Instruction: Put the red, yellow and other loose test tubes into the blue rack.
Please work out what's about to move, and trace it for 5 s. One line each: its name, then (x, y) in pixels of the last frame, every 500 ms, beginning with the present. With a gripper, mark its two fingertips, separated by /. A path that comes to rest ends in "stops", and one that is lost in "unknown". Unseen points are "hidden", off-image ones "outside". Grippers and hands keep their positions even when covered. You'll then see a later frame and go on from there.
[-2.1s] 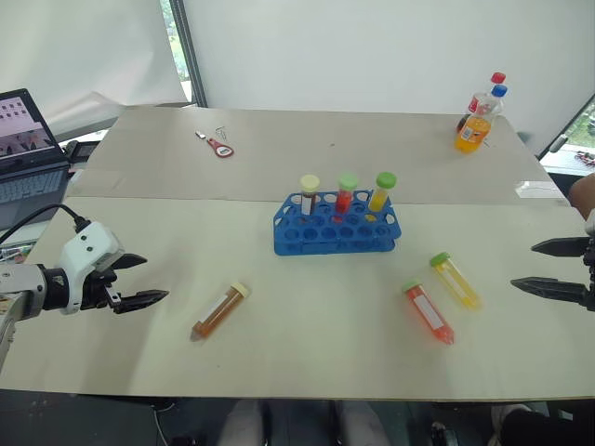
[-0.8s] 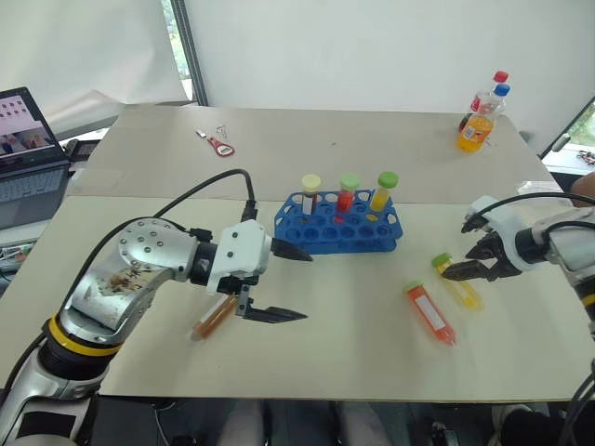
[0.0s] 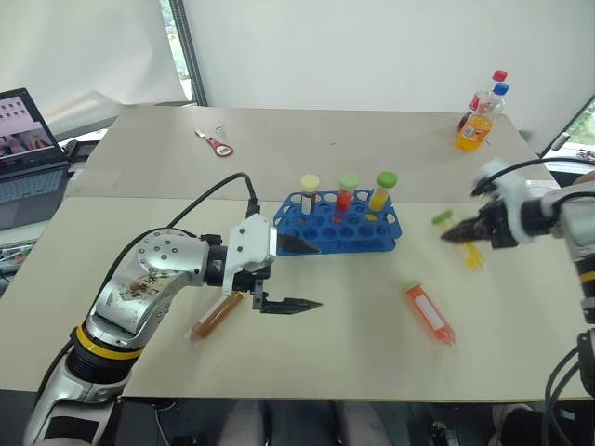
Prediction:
yellow test tube with green cap: (459, 240) (404, 191) (396, 194) (391, 200) (387, 204) (388, 207) (390, 212) (390, 222) stops
red test tube with green cap: (429, 312) (429, 312) (429, 312) (429, 312) (429, 312) (429, 312) (429, 312) (429, 312) (429, 312) (414, 299) (377, 267)
left gripper: (321, 250)/(324, 304) (315, 220)/(331, 265) (314, 221)/(330, 265) (313, 222)/(328, 266) (311, 223)/(327, 267) (313, 220)/(330, 264) (314, 218)/(332, 261) (310, 224)/(325, 267) (308, 252)/(311, 301) (304, 269)/(301, 321) (278, 248)/(286, 293)
right gripper: (455, 228)/(440, 237) (405, 178)/(391, 183) (400, 181)/(384, 186) (398, 187)/(379, 192) (396, 192)/(376, 197) (399, 196)/(379, 198) (403, 202)/(380, 204) (426, 227)/(393, 237) (446, 266)/(414, 283) (423, 283)/(396, 299) (380, 257)/(362, 269)

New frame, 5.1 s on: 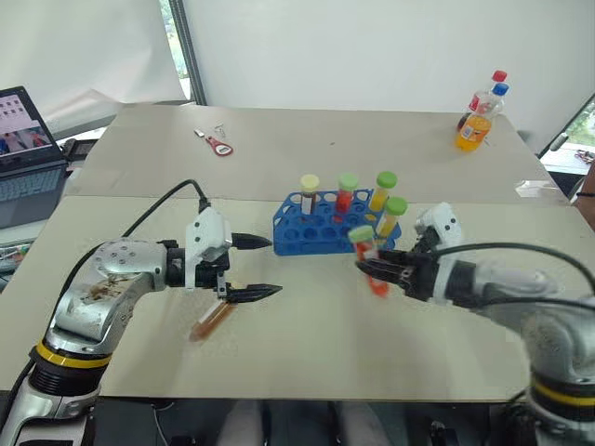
red test tube with green cap: (370, 261) (360, 230) (356, 218) (351, 205) (354, 211) (357, 216) (360, 221) stops
brown test tube with cream cap: (219, 311) (219, 311) (219, 311) (219, 311) (221, 310) (222, 309) (224, 308) (217, 306) (289, 253) (326, 205) (333, 201)
left gripper: (272, 243)/(283, 287) (269, 240)/(283, 284) (274, 233)/(290, 276) (278, 226)/(297, 268) (262, 243)/(282, 279) (238, 269)/(259, 300) (215, 295)/(237, 321) (225, 291)/(238, 304) (297, 235)/(310, 250) (329, 183)/(346, 195) (334, 180)/(352, 191)
right gripper: (372, 252)/(355, 263) (367, 223)/(348, 231) (366, 211)/(346, 215) (364, 199)/(343, 200) (358, 222)/(341, 235) (350, 246)/(338, 276) (341, 270)/(335, 317) (347, 268)/(338, 314) (375, 260)/(361, 303) (406, 245)/(381, 281) (418, 248)/(388, 280)

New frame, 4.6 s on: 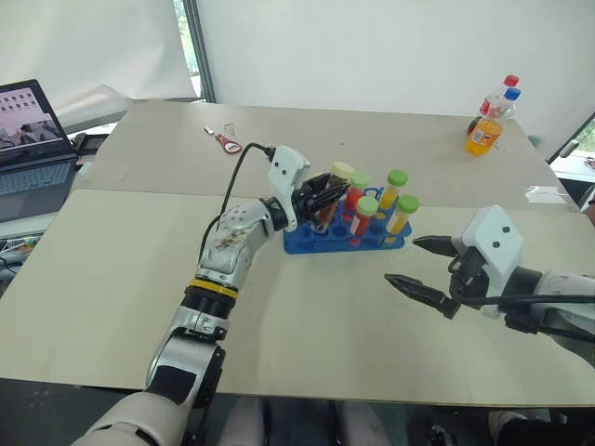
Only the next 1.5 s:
brown test tube with cream cap: (331, 196) (334, 203) (330, 208) (327, 212)
left gripper: (333, 174)/(351, 185) (335, 182)/(352, 192) (329, 189)/(348, 196) (324, 194)/(344, 200)
right gripper: (412, 242)/(384, 276) (419, 250)/(390, 281) stops

